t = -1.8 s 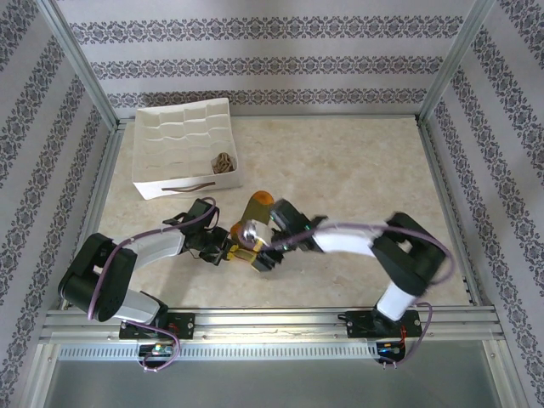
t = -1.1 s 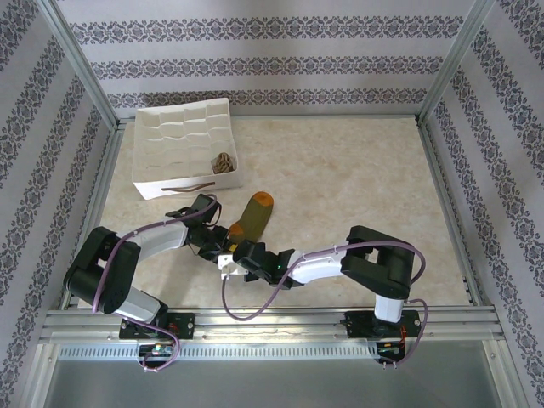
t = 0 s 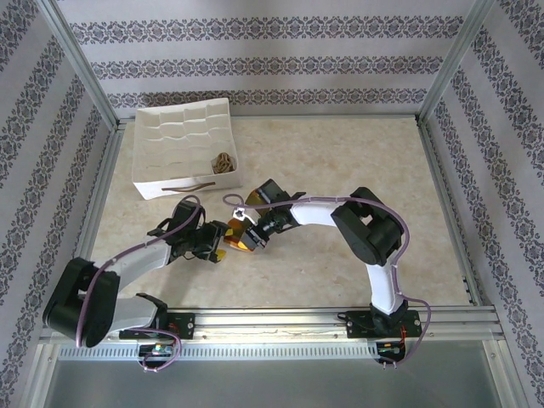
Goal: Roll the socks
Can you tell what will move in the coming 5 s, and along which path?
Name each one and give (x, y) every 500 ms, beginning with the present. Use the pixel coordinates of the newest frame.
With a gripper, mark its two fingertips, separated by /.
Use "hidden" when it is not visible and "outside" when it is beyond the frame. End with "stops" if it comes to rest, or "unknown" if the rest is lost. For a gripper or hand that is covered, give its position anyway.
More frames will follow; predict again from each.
olive and orange socks: (247, 223) (251, 227) (253, 228) (254, 226) (253, 224) (252, 226) (257, 228) (257, 231) (255, 230) (252, 226) (252, 224)
robot's left gripper: (225, 250)/(231, 234) (234, 245)/(234, 245) (232, 253)/(232, 253) (231, 253)/(232, 250) (217, 255)/(226, 238) (228, 253)/(235, 237) (238, 247)/(238, 247) (235, 257)/(235, 256) (235, 255)/(236, 254) (225, 257)/(236, 236) (226, 253)/(234, 235)
robot's right gripper: (241, 246)/(241, 246) (244, 249)/(245, 247) (247, 268)/(249, 249) (243, 254)/(243, 254) (244, 251)/(244, 250) (246, 248)/(246, 248) (248, 249)/(248, 249) (247, 274)/(250, 257) (245, 256)/(245, 253) (247, 250)/(247, 250) (248, 245)/(248, 245)

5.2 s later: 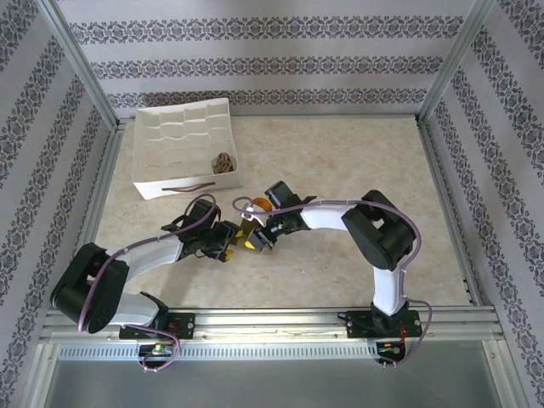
olive and orange socks: (253, 224) (261, 226) (262, 231) (259, 228) (258, 229) (258, 228) (259, 232) (260, 236) (260, 241) (258, 236) (255, 237)
robot's left gripper: (233, 250)/(240, 235) (245, 241)/(245, 241) (242, 250)/(243, 248) (240, 247)/(242, 245) (226, 247)/(237, 224) (235, 245)/(245, 227) (250, 239)/(252, 236) (239, 254)/(241, 251) (241, 253)/(243, 250) (241, 250)/(243, 247) (234, 254)/(248, 232)
robot's right gripper: (250, 244)/(250, 244) (254, 244)/(255, 243) (257, 264)/(260, 249) (252, 248)/(252, 248) (253, 247)/(253, 247) (255, 240)/(255, 240) (258, 240)/(258, 240) (251, 260)/(255, 245) (243, 263)/(246, 248) (248, 250)/(248, 250) (248, 254)/(248, 253)

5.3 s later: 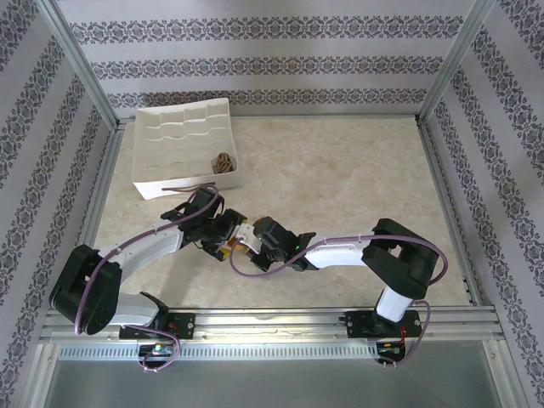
olive and orange socks: (253, 237) (254, 238) (260, 238) (264, 238) (259, 246) (258, 259) (258, 258) (258, 258) (260, 258) (266, 260) (248, 256)
robot's left gripper: (231, 250)/(244, 226) (232, 251)/(244, 231) (239, 250)/(250, 233) (251, 243)/(257, 235) (237, 253)/(239, 251) (240, 260)/(241, 258) (239, 258)/(241, 256) (231, 258)/(246, 240) (239, 254)/(251, 240) (251, 260)/(266, 247) (254, 253)/(255, 252)
robot's right gripper: (250, 250)/(250, 250) (253, 246)/(253, 246) (258, 243)/(258, 243) (262, 241)/(262, 241) (247, 256)/(249, 251) (251, 274)/(257, 255) (247, 265)/(250, 256) (255, 262)/(255, 262) (263, 261)/(263, 261) (268, 260)/(268, 260) (261, 257)/(261, 257)

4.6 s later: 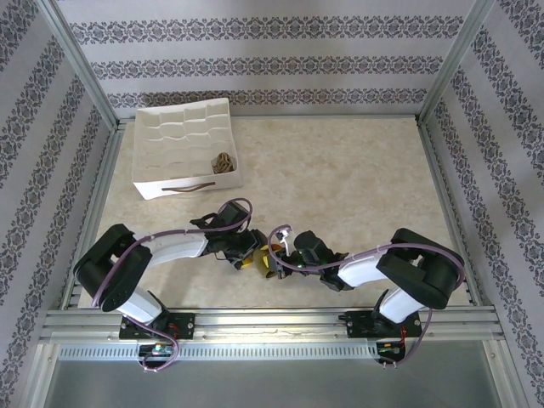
olive and orange socks: (267, 261) (244, 255) (233, 263) (229, 268) (231, 265) (238, 256) (247, 256) (252, 257) (238, 225) (219, 185) (203, 154)
robot's left gripper: (252, 261)/(267, 248) (242, 251)/(243, 250) (216, 263)/(218, 261) (220, 265)/(222, 262) (222, 262)/(224, 260) (218, 257)/(231, 238) (235, 257)/(247, 241) (241, 260)/(250, 247) (252, 244)/(254, 241) (212, 171)/(214, 167) (195, 154)/(197, 151)
robot's right gripper: (268, 260)/(268, 260) (249, 254)/(249, 254) (233, 258)/(237, 247) (230, 277)/(235, 259) (230, 266)/(232, 262) (243, 257)/(243, 257) (251, 252)/(251, 252) (256, 251)/(256, 251) (266, 241)/(272, 239) (296, 197)/(307, 191) (292, 183)/(304, 177)

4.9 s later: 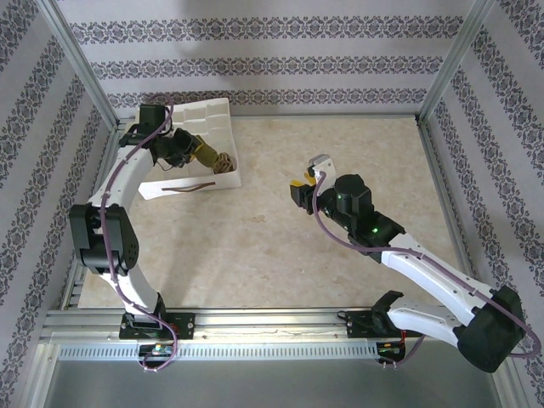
olive and orange socks: (204, 153) (200, 160) (195, 165) (197, 172) stops
robot's left gripper: (197, 151)/(199, 147) (194, 161)/(197, 158) (188, 161)/(191, 158) (190, 170)/(196, 167) (182, 171)/(196, 164) (179, 163)/(197, 152) (142, 217)/(168, 196) (137, 218)/(167, 209) (147, 204)/(175, 198) (153, 194)/(181, 191) (153, 194)/(182, 191)
robot's right gripper: (292, 182)/(304, 176) (290, 185)/(302, 179) (293, 188)/(304, 181) (296, 190)/(307, 183) (296, 191)/(308, 183) (296, 191)/(313, 181) (334, 192)/(369, 187) (354, 211)/(385, 209) (352, 189)/(381, 185) (340, 188)/(368, 182) (348, 185)/(377, 184)

